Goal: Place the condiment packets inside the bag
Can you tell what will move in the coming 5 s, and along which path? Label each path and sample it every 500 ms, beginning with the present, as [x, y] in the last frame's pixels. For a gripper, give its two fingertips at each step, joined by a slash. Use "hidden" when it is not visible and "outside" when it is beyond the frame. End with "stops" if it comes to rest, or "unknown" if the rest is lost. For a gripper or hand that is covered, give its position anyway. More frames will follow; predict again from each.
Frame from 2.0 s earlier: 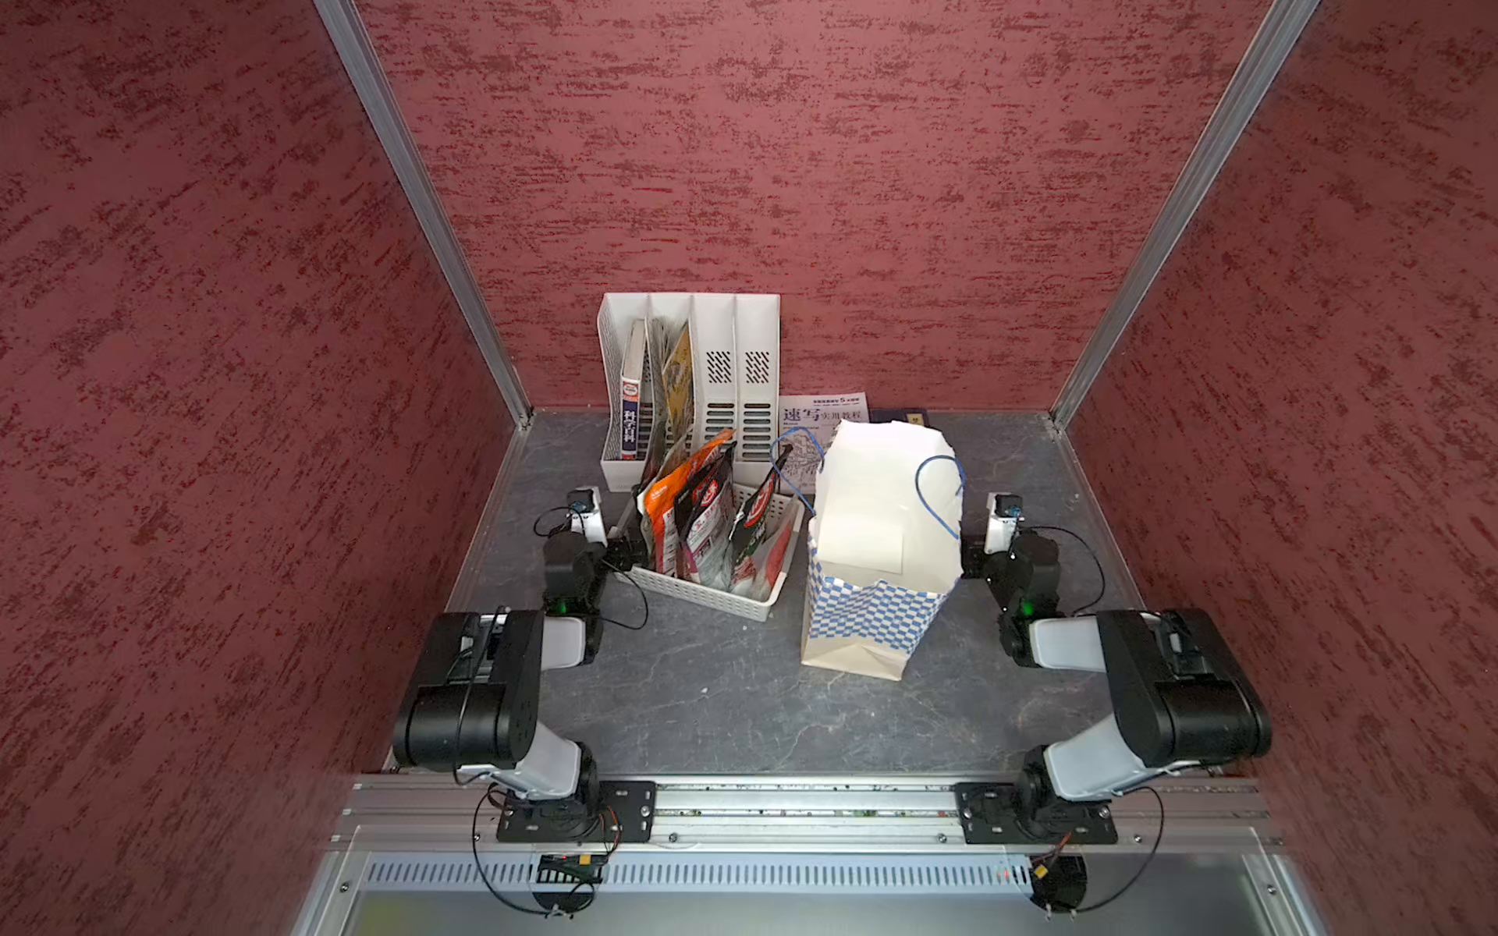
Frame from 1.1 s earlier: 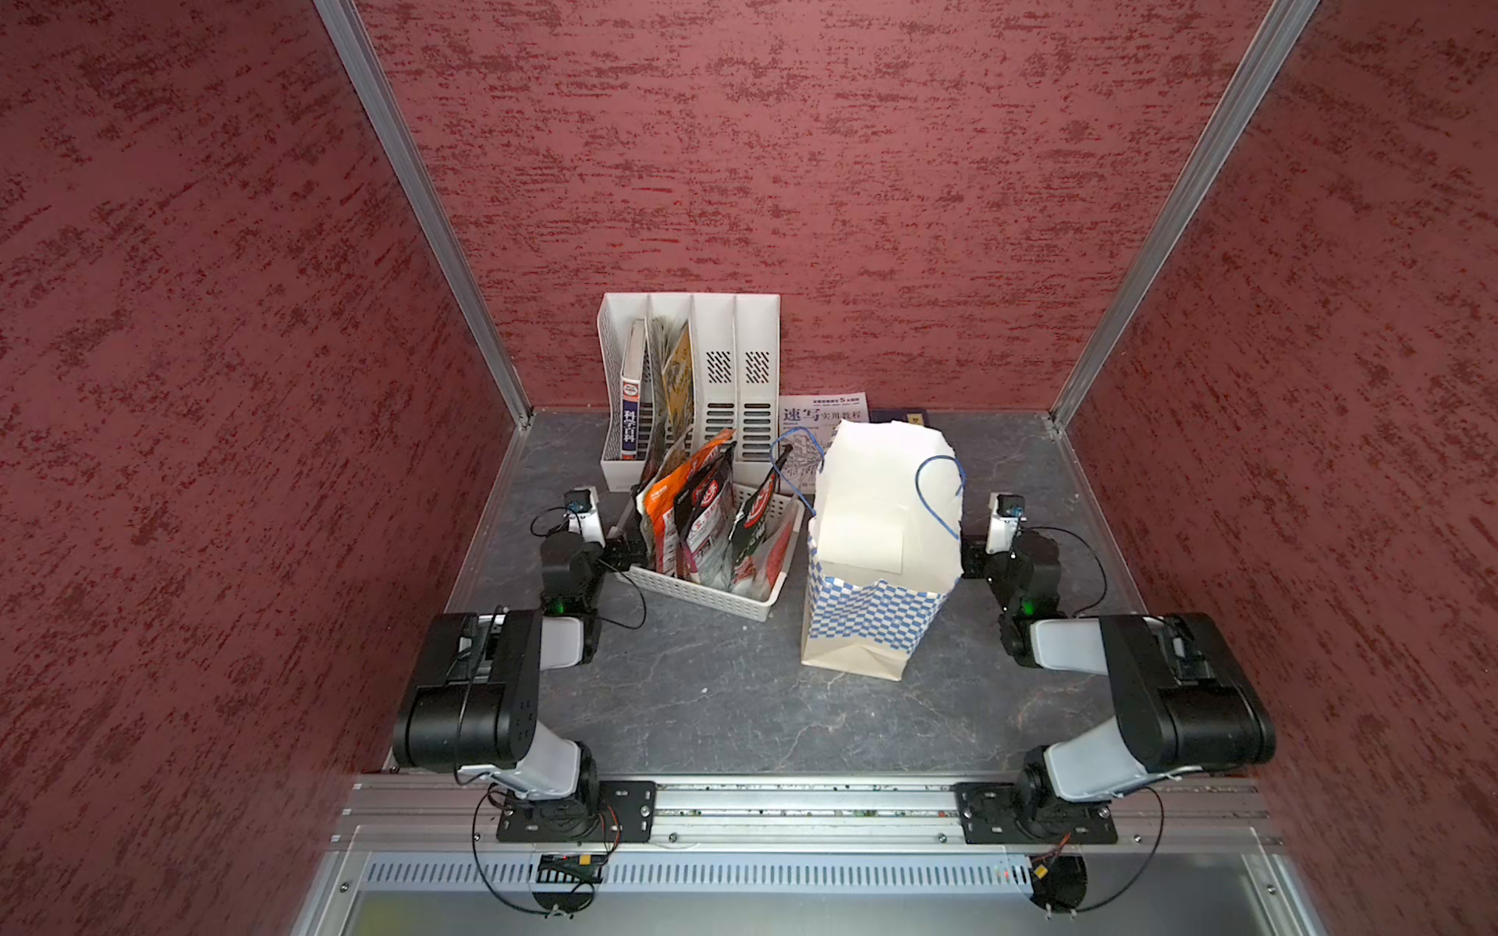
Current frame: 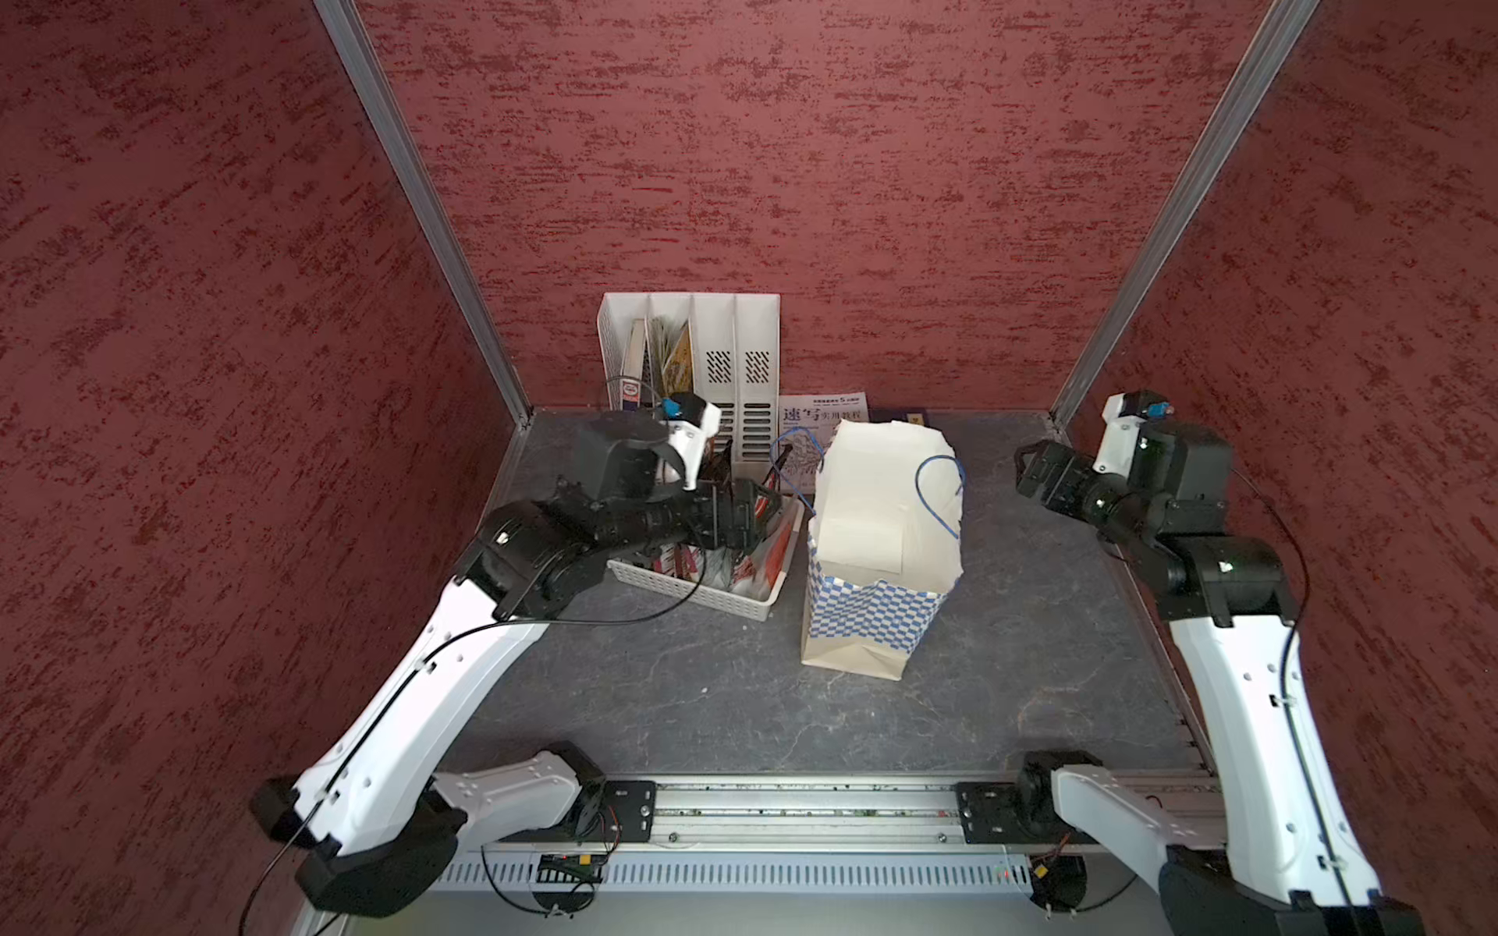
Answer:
blue checkered paper bag: [882, 548] [882, 548] [882, 548] [892, 550] [850, 458] [700, 267] [509, 282] [474, 319] [447, 356] [461, 356] [447, 358]
white plastic basket: [705, 550] [705, 550] [705, 550] [705, 550] [705, 550] [705, 550] [705, 550] [705, 550] [705, 550] [705, 550] [747, 571]
dark green condiment packet: [756, 515] [756, 515] [756, 515] [756, 515] [756, 515] [756, 515] [756, 515] [756, 515] [756, 515] [756, 515] [786, 534]
purple and yellow condiment packet: [705, 512] [705, 512] [705, 512] [705, 512] [705, 512] [705, 512] [705, 512] [705, 512] [705, 512] [705, 512] [733, 529]
cream condiment packet: hidden hidden [644, 494] [644, 494] hidden [644, 494] [644, 494] [644, 494] [644, 494] [644, 494] [672, 510]
dark green condiment packet: hidden [620, 487] [620, 487] [620, 487] [620, 487] [620, 487] [620, 487] [620, 487] [620, 487] [620, 487] [653, 505]
black and red condiment packet: [770, 548] [770, 548] [770, 548] [770, 548] [770, 548] [770, 548] [770, 548] [770, 548] [770, 548] [770, 548] [810, 573]
robot's left gripper: [716, 491]/[778, 500] [772, 505]/[829, 519] [813, 502]/[848, 509] [832, 501]/[833, 502] [800, 414]/[800, 414] [630, 292]/[631, 291] [434, 280]/[434, 279] [418, 334]/[418, 333] [411, 360]/[412, 360] stops
robot's right gripper: [1017, 454]/[1080, 476] [1013, 477]/[1074, 500] [1010, 492]/[1069, 516] [1011, 496]/[1071, 521] [1041, 500]/[1108, 525] [940, 504]/[983, 519] [798, 524]/[831, 533] [790, 497]/[809, 502] [790, 501]/[804, 504] [793, 512]/[802, 514] [842, 532]/[847, 533]

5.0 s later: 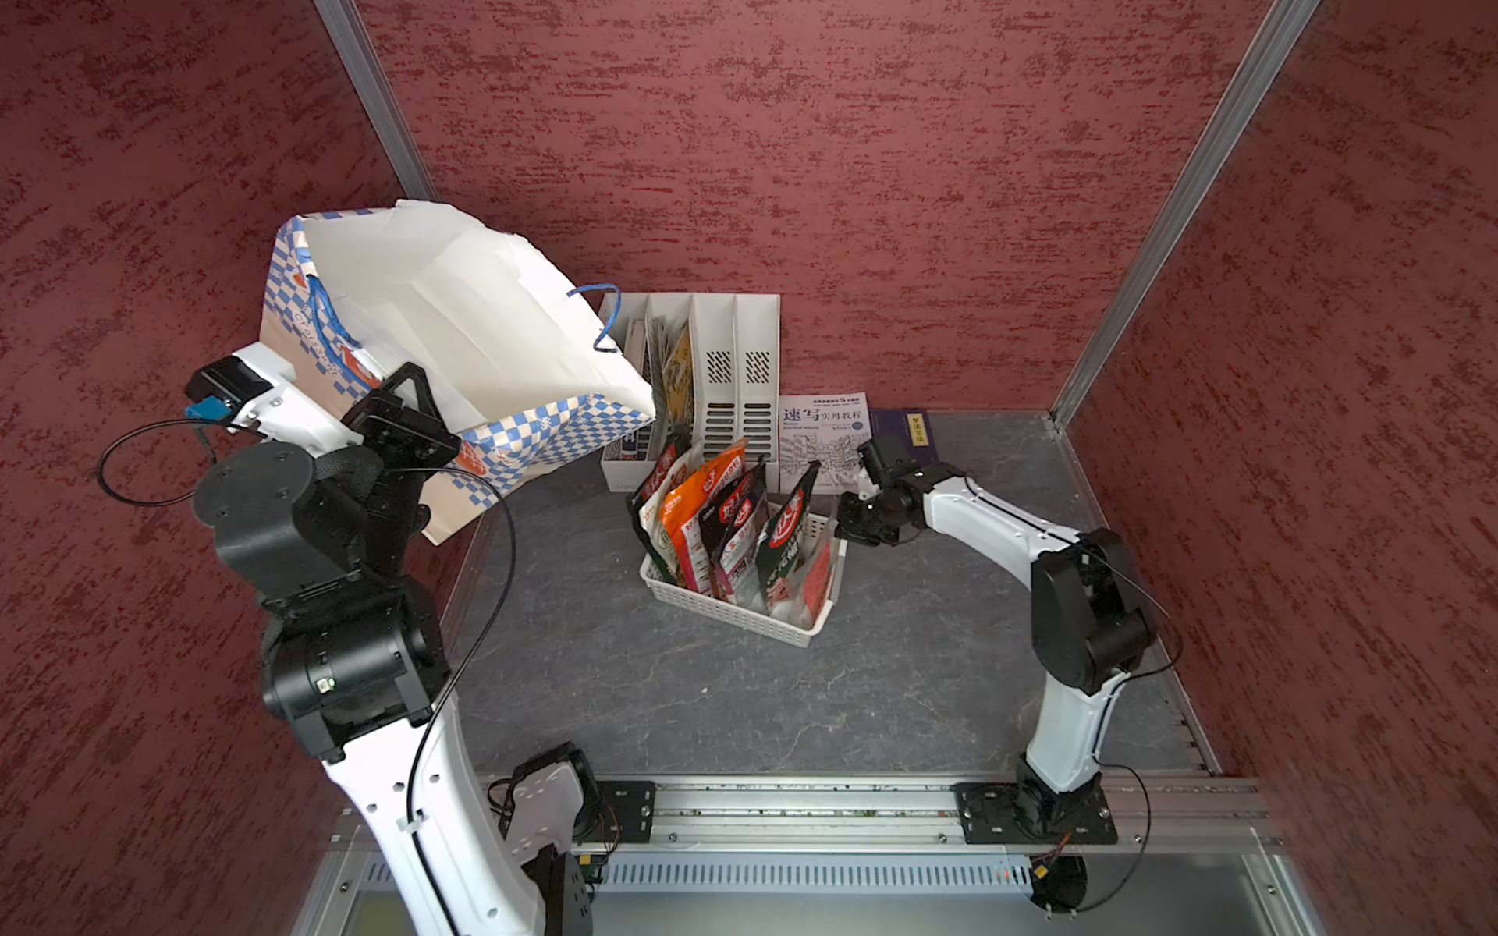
blue checkered paper bag: [447, 358] [552, 400] [678, 467] [732, 509] [731, 514] stops
white plastic basket: [747, 571] [882, 582] [902, 557] [910, 548] stops
dark green condiment packet: [786, 534] [935, 562] [951, 528] [957, 515] [957, 515] [957, 515] [957, 515] [960, 511] [938, 473] [858, 400] [730, 395]
purple and yellow condiment packet: [733, 529] [889, 551] [909, 522] [918, 510] stops
orange condiment packet: [695, 510] [876, 531] [891, 506] stops
cream condiment packet: [672, 510] [839, 538] [858, 517] stops
dark green condiment packet: [653, 505] [813, 523] [831, 505] stops
black and red condiment packet: [810, 573] [954, 581] [973, 552] [981, 541] stops
robot's left gripper: [414, 369]/[415, 368] [518, 402]/[518, 401] [647, 453]/[647, 452] [668, 494]/[668, 493] [666, 478]/[666, 477] [667, 485]/[667, 484] [667, 486]/[667, 486] [674, 485]/[675, 484] stops
robot's right gripper: [841, 532]/[847, 533] [981, 545]/[987, 547] [979, 483]/[1013, 489] [1019, 464]/[1075, 484] [977, 499]/[1030, 513] [962, 509]/[999, 520] [958, 508]/[982, 515] [971, 514]/[973, 515] [980, 444]/[983, 444] [817, 358]/[818, 357] [721, 387]/[722, 385]

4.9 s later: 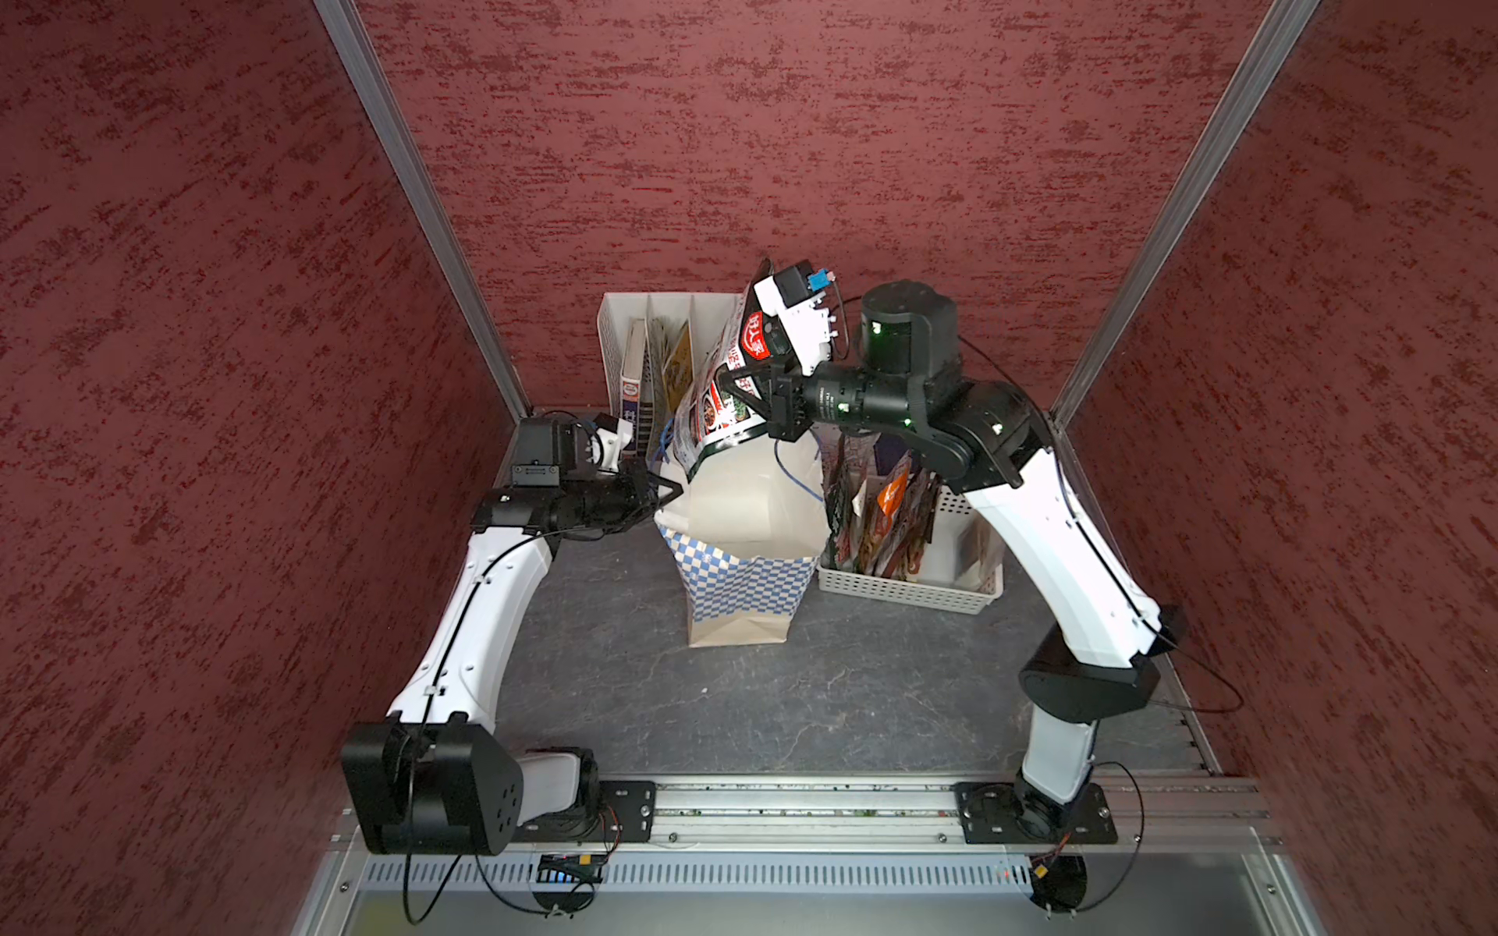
dark green condiment packet: [726, 379] [749, 456] [762, 478] [771, 488] [757, 496] [741, 502] [764, 494] stops
purple and yellow condiment packet: [918, 510] [918, 510] [918, 510] [918, 510] [918, 510] [918, 510] [918, 510] [919, 510] [928, 512] [953, 509] [898, 442]
robot's left gripper: [680, 491]/[681, 490] [679, 491]/[679, 491] [668, 489]/[669, 489] [663, 492]/[664, 491] [668, 493]/[668, 493] [668, 489]/[668, 489] [708, 478]/[708, 478] stops
robot's right gripper: [726, 377]/[728, 376] [730, 454]/[732, 453] [753, 466]/[755, 465] [770, 482]/[772, 482] [766, 485]/[778, 483] [784, 472]/[820, 464] [932, 484]/[975, 495] [933, 502]/[969, 513] [929, 509]/[950, 515] [962, 504]/[963, 505] [948, 422]/[949, 421]

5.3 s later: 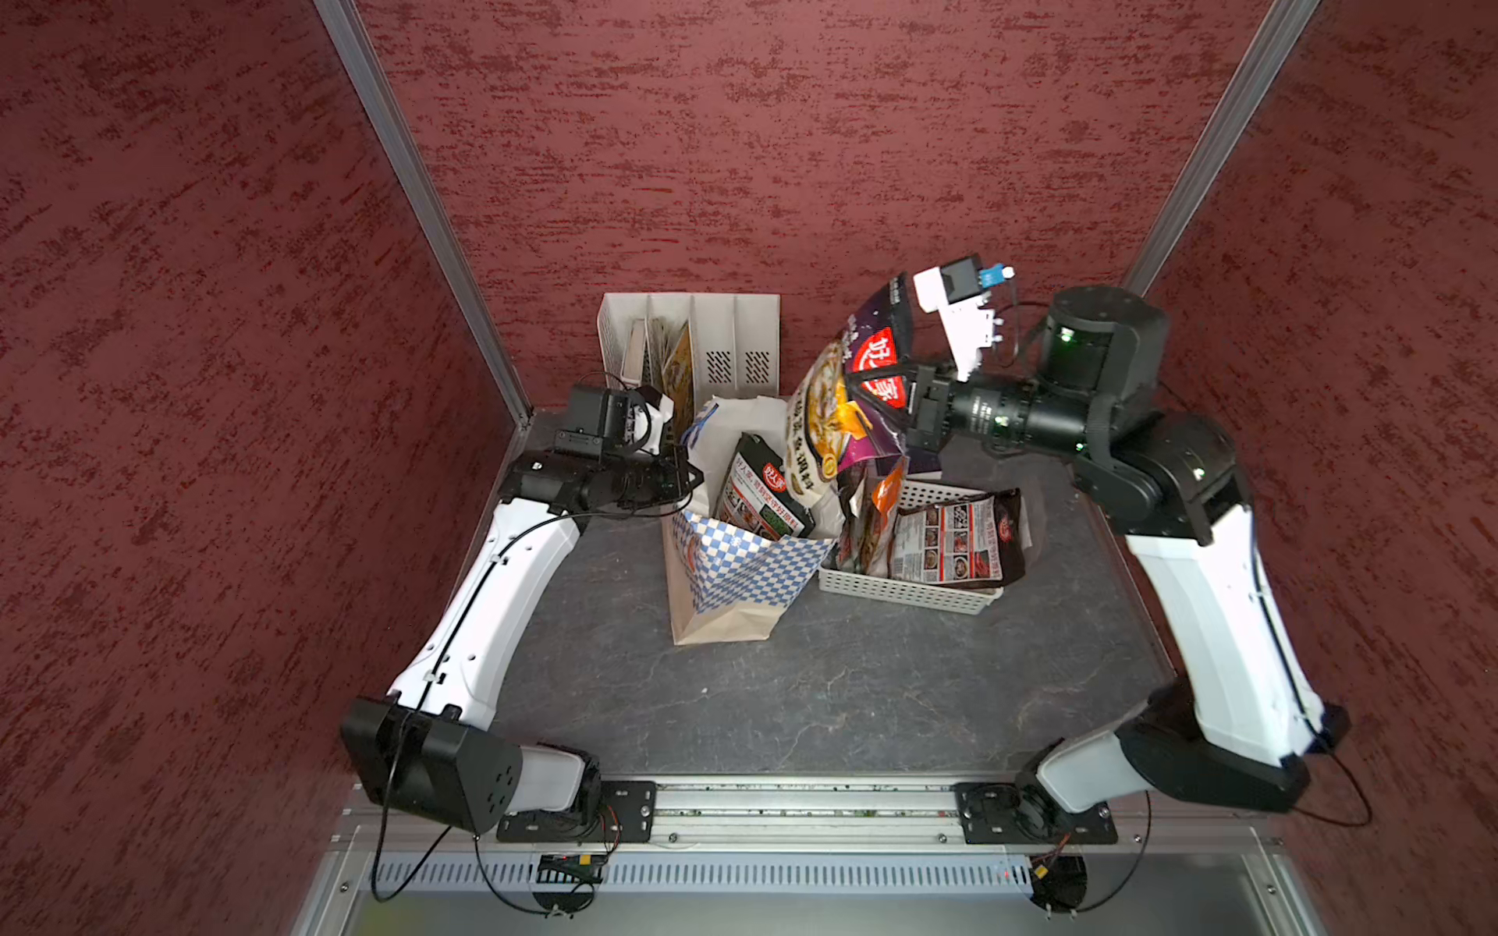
purple and yellow condiment packet: [852, 393] [817, 430] [782, 467] [769, 501] [764, 515] stops
orange condiment packet: [885, 501] [885, 501] [885, 501] [885, 501] [888, 497] [896, 493] [918, 483] [917, 408] [839, 345] [772, 408] [774, 441]
robot's right gripper: [850, 378]/[852, 378] [754, 415]/[756, 414] [751, 465]/[752, 465] [749, 463]/[768, 459] [851, 473]/[906, 462] [866, 524]/[914, 517] [904, 506]/[905, 506] [942, 424]/[944, 424] [826, 367]/[828, 366] [781, 434]/[782, 433] [762, 454]/[763, 454]

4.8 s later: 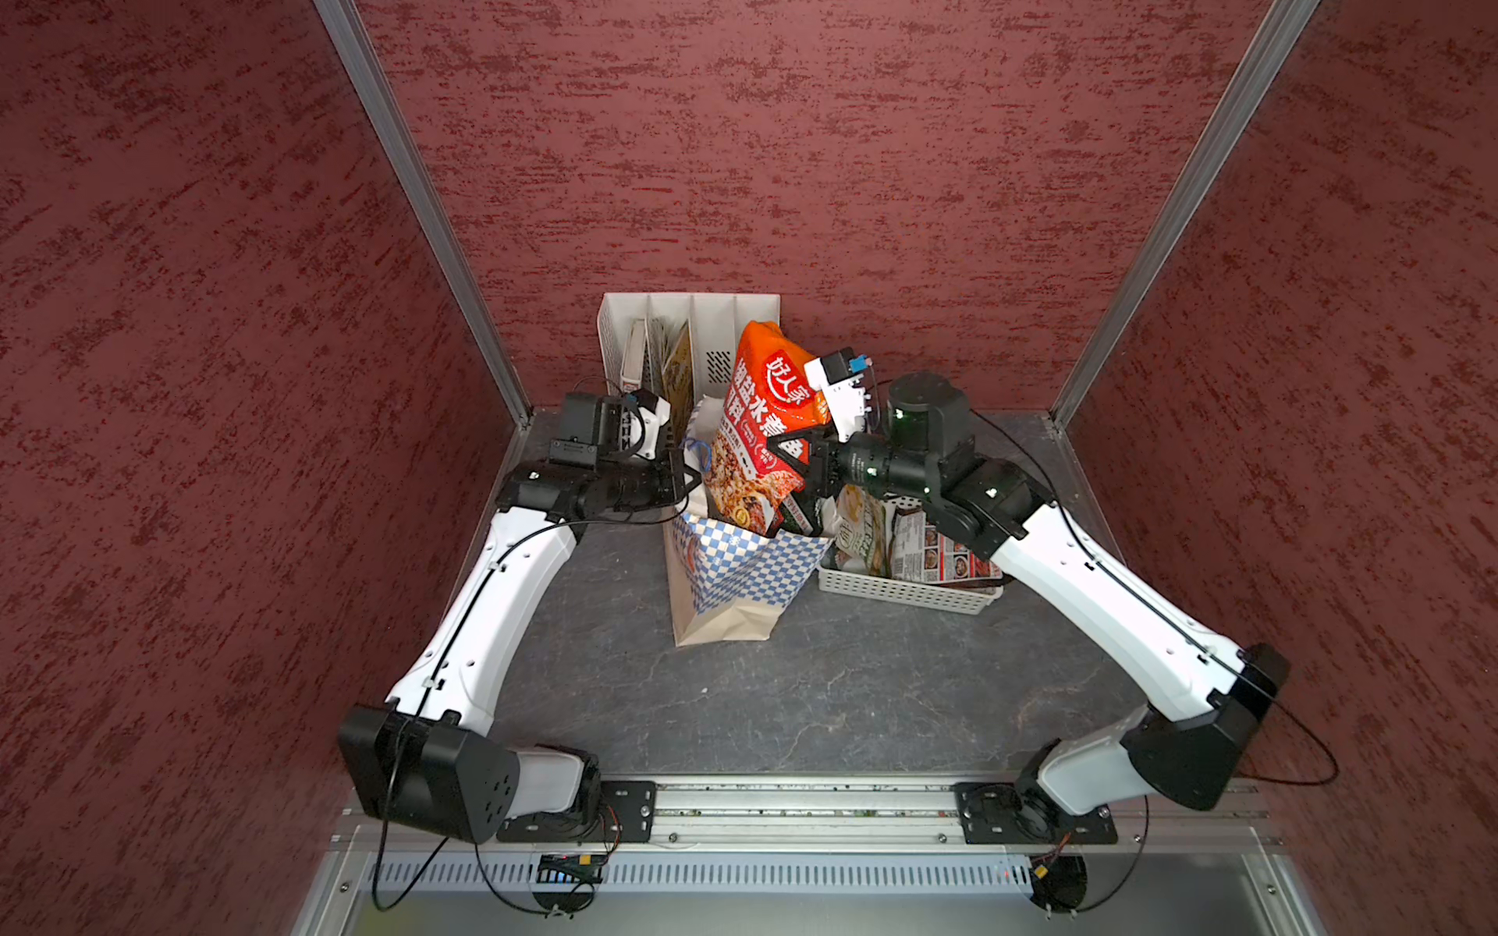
orange condiment packet: [765, 431] [786, 456] [763, 460] [740, 463] [749, 498] stops
cream condiment packet: [859, 517] [859, 517] [859, 517] [859, 517] [859, 517] [854, 515] [854, 512] [873, 499] [908, 484] [925, 431] [770, 381]
robot's right gripper: [768, 443]/[769, 442] [794, 472]/[796, 472] [752, 477]/[754, 477] [733, 480]/[742, 478] [783, 459]/[823, 445] [843, 573]/[881, 541] [839, 550]/[873, 522] [869, 526]/[899, 514] [902, 507]/[904, 507] [903, 444]/[905, 443] [786, 418]/[787, 417]

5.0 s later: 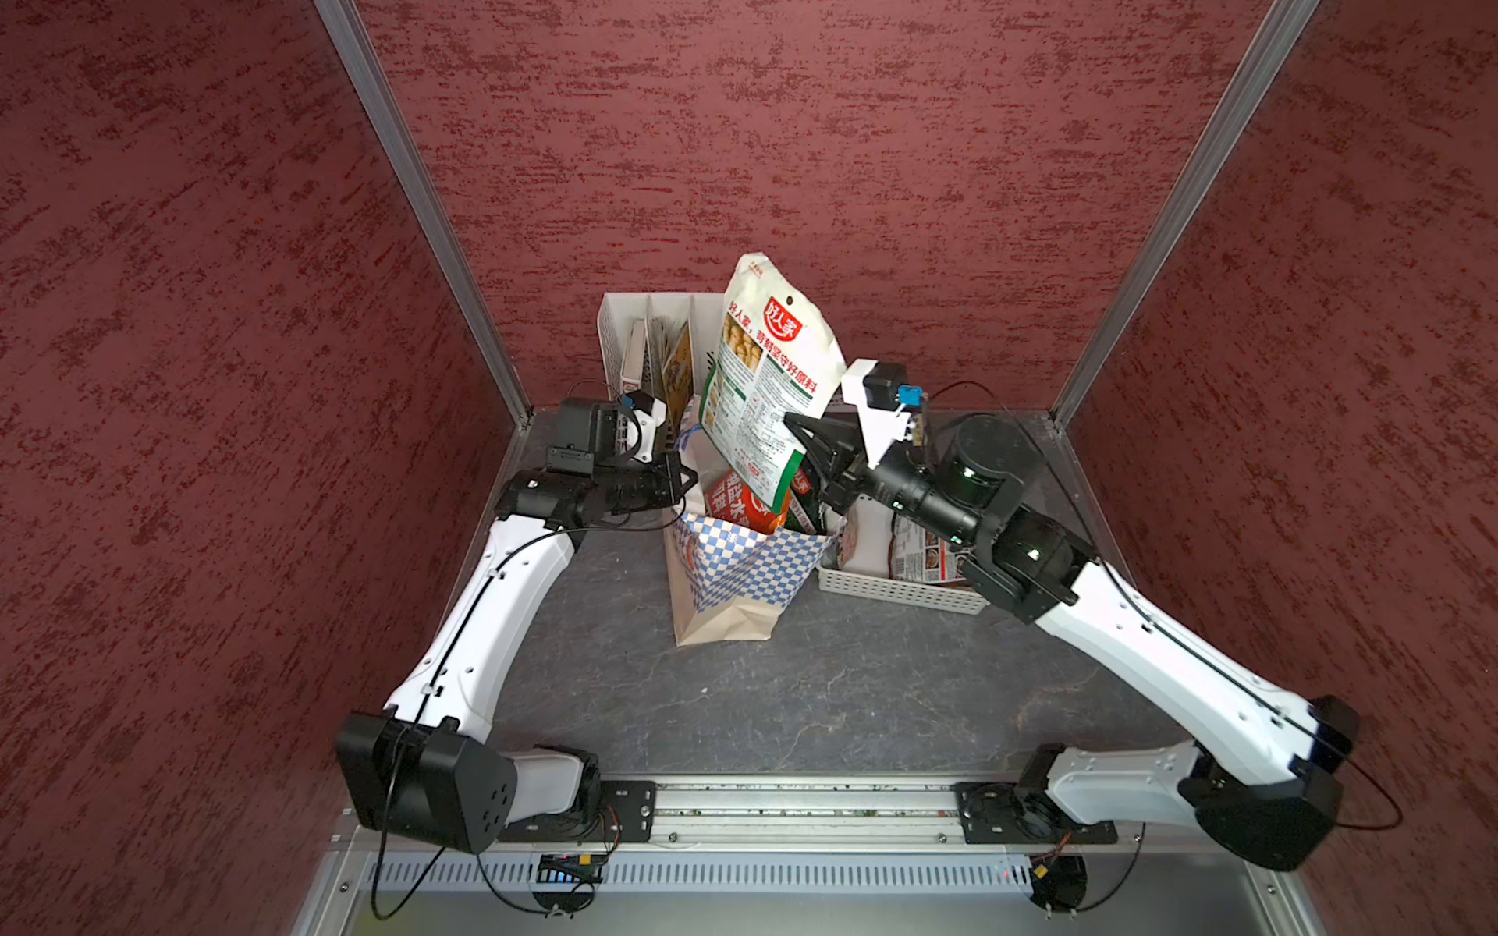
cream condiment packet: [770, 381] [749, 419] [728, 438] [718, 477] stops
dark green condiment packet: [845, 494] [845, 494] [845, 494] [845, 494] [847, 494] [847, 494] [850, 491] [861, 477] [896, 470] [868, 363] [770, 384]
robot's right gripper: [786, 418]/[787, 417] [757, 437]/[758, 436] [731, 453]/[732, 452] [719, 473]/[738, 459] [810, 460]/[846, 440] [854, 567]/[900, 547] [828, 532]/[873, 519] [862, 506]/[884, 508] [903, 496]/[905, 496] [874, 412]/[876, 411] [770, 444]/[772, 443]

